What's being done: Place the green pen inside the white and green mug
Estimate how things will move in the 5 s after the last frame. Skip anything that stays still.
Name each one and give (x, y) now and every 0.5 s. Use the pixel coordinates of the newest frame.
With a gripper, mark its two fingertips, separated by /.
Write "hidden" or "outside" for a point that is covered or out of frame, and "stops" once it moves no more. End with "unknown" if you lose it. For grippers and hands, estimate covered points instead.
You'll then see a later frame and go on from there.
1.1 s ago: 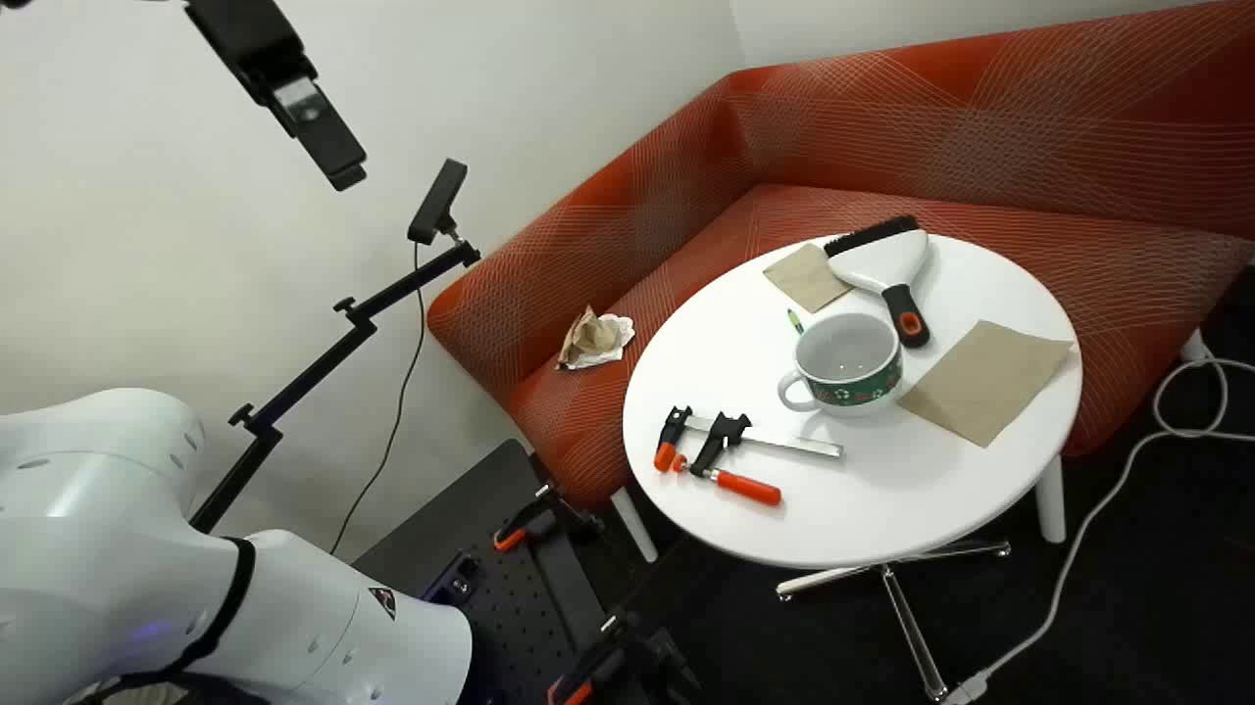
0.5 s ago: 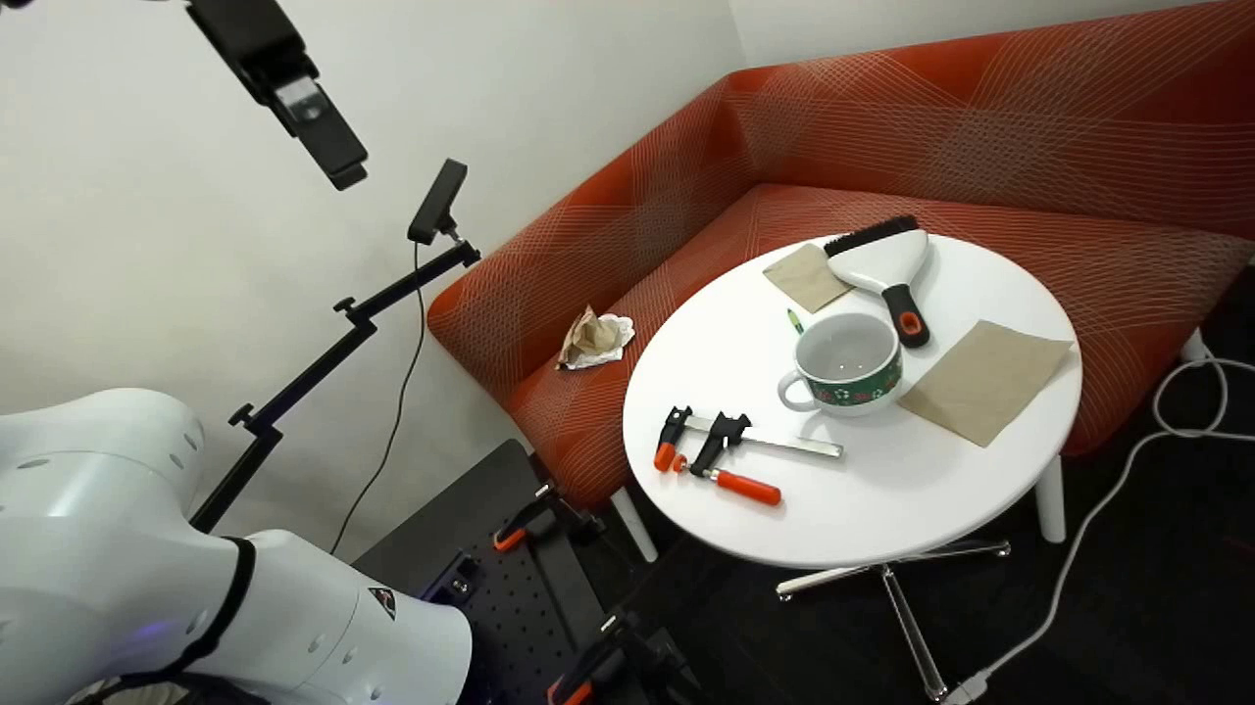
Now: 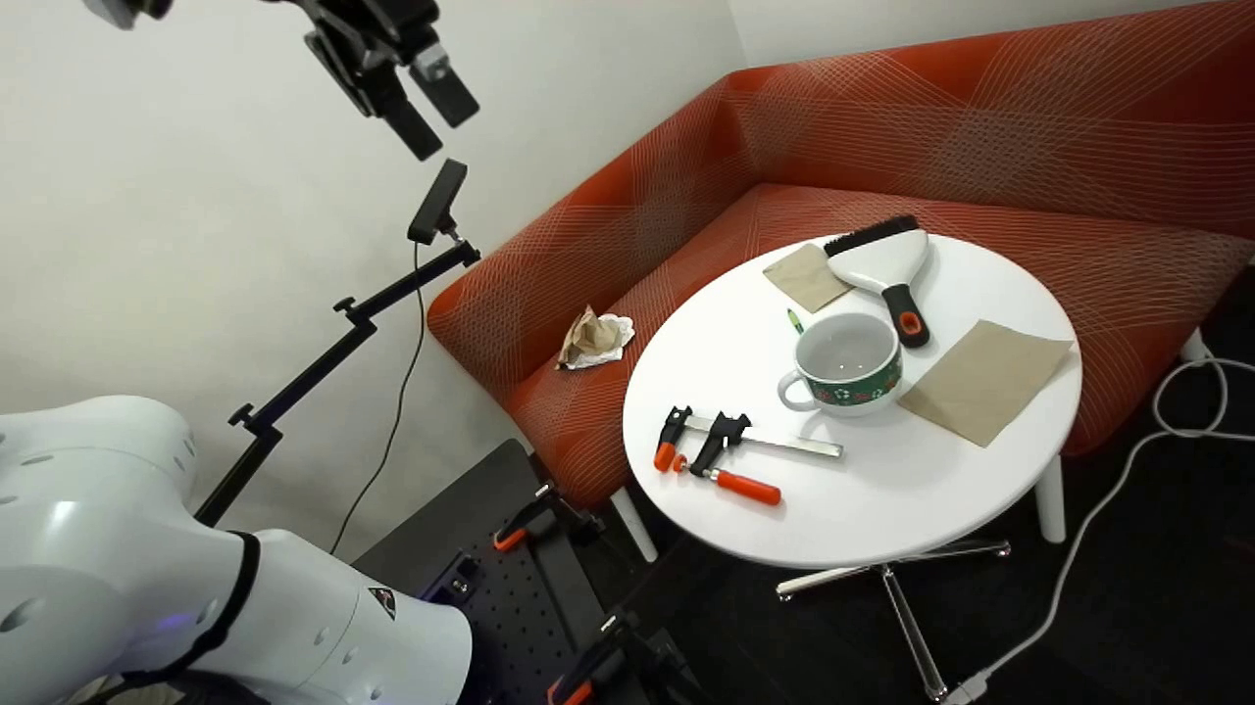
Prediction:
gripper: (468, 118)/(434, 152) (596, 134)/(536, 169) (644, 173)/(581, 201) (645, 174)/(582, 202) (694, 181)/(631, 212) (748, 218)/(685, 245) (789, 249)/(728, 273) (811, 276)/(752, 298) (828, 296)/(769, 315) (831, 304)/(774, 321) (833, 314)/(776, 329)

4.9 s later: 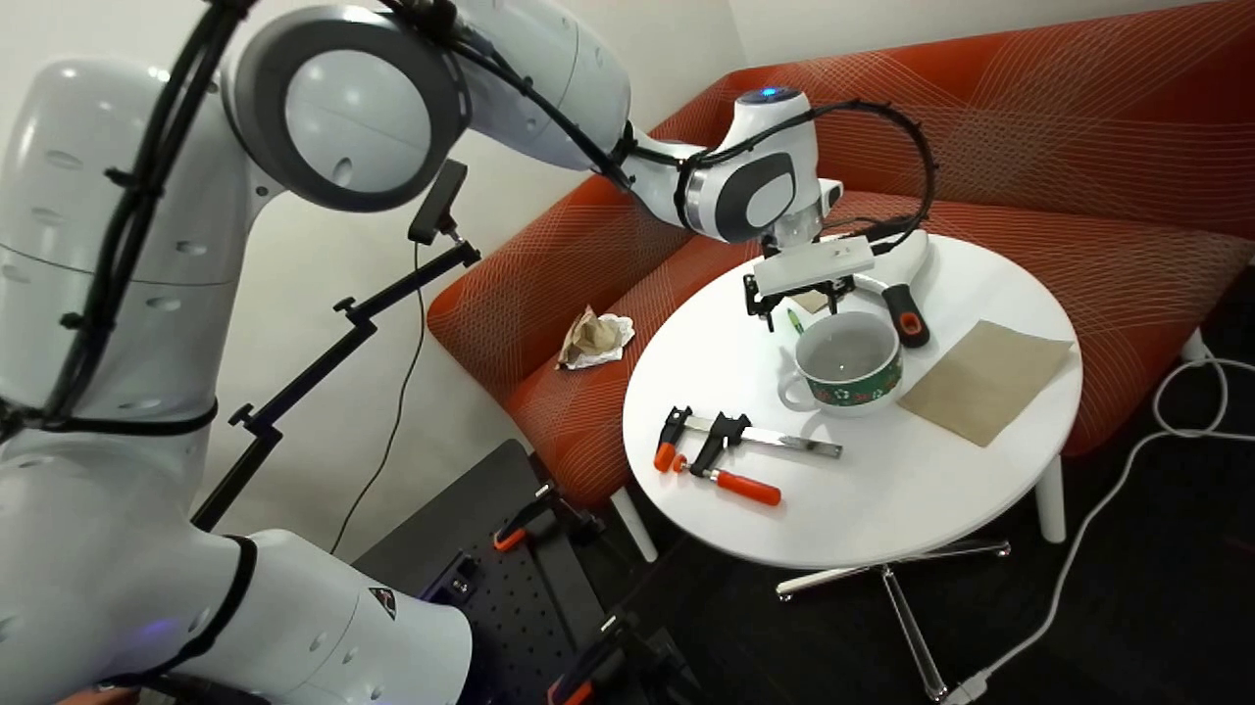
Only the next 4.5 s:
green pen: (800, 329) (800, 329) (809, 326) (818, 300) (824, 261) (830, 233) (845, 250) (844, 283) (852, 314) (862, 345)
gripper: (832, 313)/(775, 328) (835, 320)/(780, 334) (827, 322)/(805, 327) (824, 309)/(817, 311) (832, 234)/(825, 237) (838, 200)/(830, 203) (859, 219)/(850, 221) (858, 253)/(849, 253) (859, 285)/(851, 284) (875, 315)/(853, 312)

